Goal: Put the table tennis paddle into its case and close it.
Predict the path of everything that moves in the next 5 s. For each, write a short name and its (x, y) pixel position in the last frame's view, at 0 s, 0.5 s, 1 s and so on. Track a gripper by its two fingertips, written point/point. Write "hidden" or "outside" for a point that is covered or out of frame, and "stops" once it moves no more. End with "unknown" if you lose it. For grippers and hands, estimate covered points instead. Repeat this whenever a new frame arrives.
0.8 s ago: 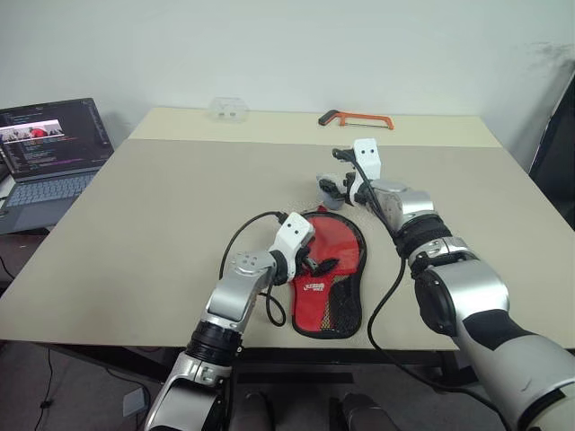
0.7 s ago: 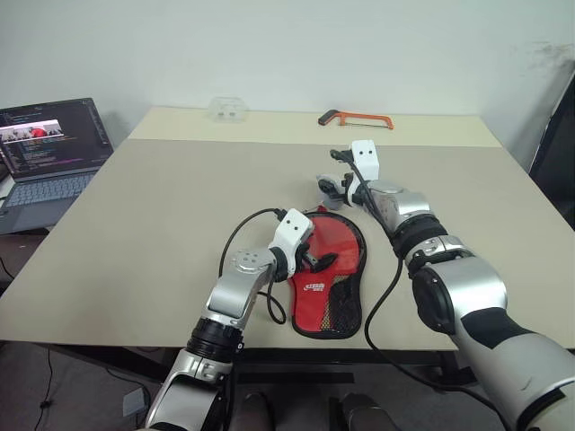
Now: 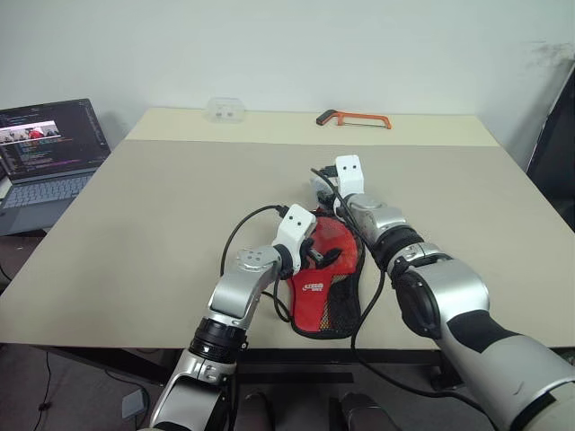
blue plush whale keychain: (327, 191) (338, 189) (349, 187) (308, 186) (317, 179) (331, 175) (346, 178) (366, 182) (382, 194) (390, 207) (394, 229)
left gripper: (317, 238)/(342, 251) (319, 238)/(345, 250) (322, 237)/(347, 250) (323, 233)/(349, 248) (332, 233)/(356, 248) (331, 234)/(355, 251) (328, 233)/(352, 250) (329, 235)/(353, 252) stops
right gripper: (327, 188)/(318, 192) (339, 185)/(330, 190) (350, 183)/(341, 188) (312, 183)/(305, 188) (320, 180)/(312, 185) (331, 177)/(322, 182) (344, 180)/(335, 185) (361, 183)/(353, 189) (382, 191)/(375, 197) (395, 201)/(389, 207) (404, 223)/(400, 231)

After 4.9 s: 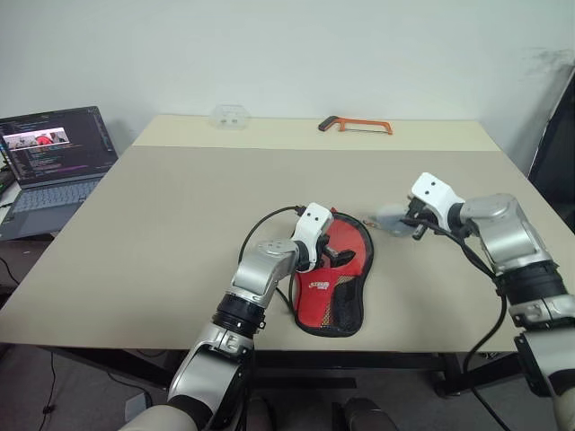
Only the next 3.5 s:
blue plush whale keychain: (394, 220) (391, 265) (385, 312) (374, 373) (380, 366) (396, 345) (401, 321) (398, 318)
left gripper: (331, 236)/(356, 253) (332, 237)/(357, 254) (333, 237)/(358, 254) (335, 238)/(359, 255) (334, 238)/(359, 256) (315, 242)/(339, 261) (243, 230)/(254, 260) (196, 255)/(205, 287)
right gripper: (404, 214)/(400, 221) (404, 259)/(401, 271) (401, 306)/(400, 322) (392, 360)/(394, 379) (395, 347)/(398, 368) (402, 312)/(417, 357) (454, 260)/(456, 297) (472, 295)/(473, 333)

